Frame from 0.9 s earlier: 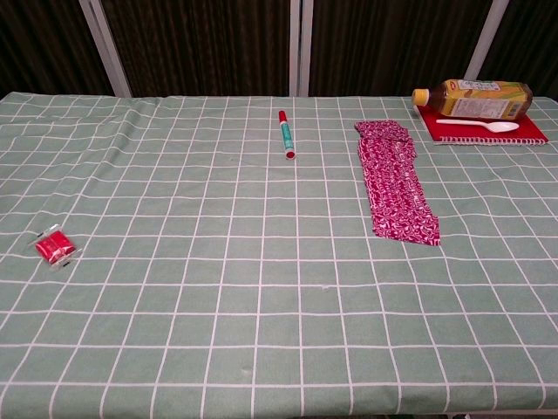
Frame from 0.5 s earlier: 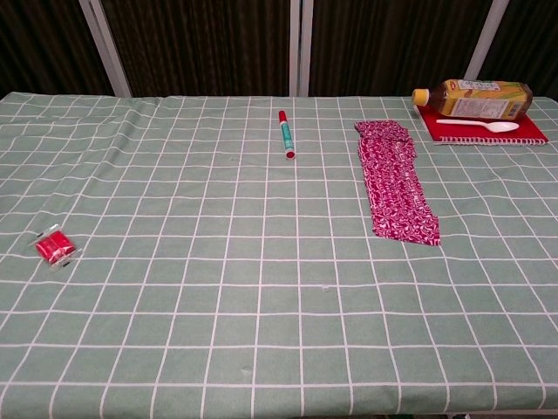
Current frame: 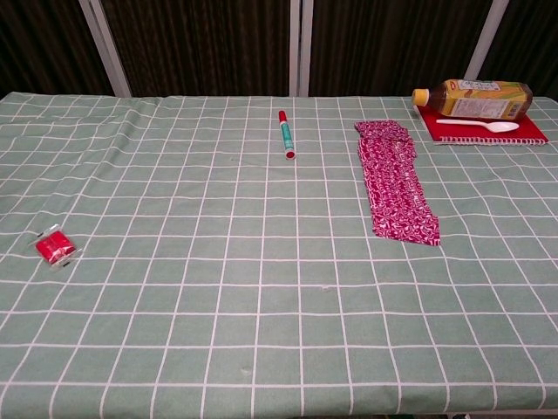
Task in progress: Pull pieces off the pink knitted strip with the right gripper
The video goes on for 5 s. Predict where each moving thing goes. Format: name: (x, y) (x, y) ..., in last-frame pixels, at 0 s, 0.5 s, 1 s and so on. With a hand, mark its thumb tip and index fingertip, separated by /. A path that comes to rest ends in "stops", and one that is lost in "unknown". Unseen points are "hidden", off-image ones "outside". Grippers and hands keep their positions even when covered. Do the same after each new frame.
pink patterned card: (406, 227) (406, 227) (406, 227) (406, 227) (417, 227) (451, 230) (514, 236) (528, 237) stops
pink patterned card: (405, 224) (405, 224) (405, 224) (405, 224) (413, 225) (428, 227) (437, 230) (438, 230) (434, 232) (427, 236) (385, 252)
right robot hand: outside outside (555, 269)/(466, 215) (508, 259)/(421, 212) (502, 262)/(417, 220) (527, 270)/(448, 229) (556, 272)/(508, 230) (555, 259)/(510, 214) (538, 267)/(468, 223) (524, 278)/(436, 232) (480, 290)/(392, 246)

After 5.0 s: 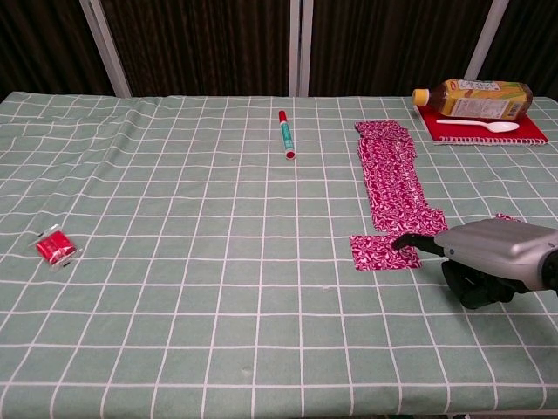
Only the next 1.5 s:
pink patterned card: (385, 252) (350, 263) stops
right robot hand: (480, 290)/(392, 246) (433, 299)/(347, 256) (431, 272)/(338, 224) outside

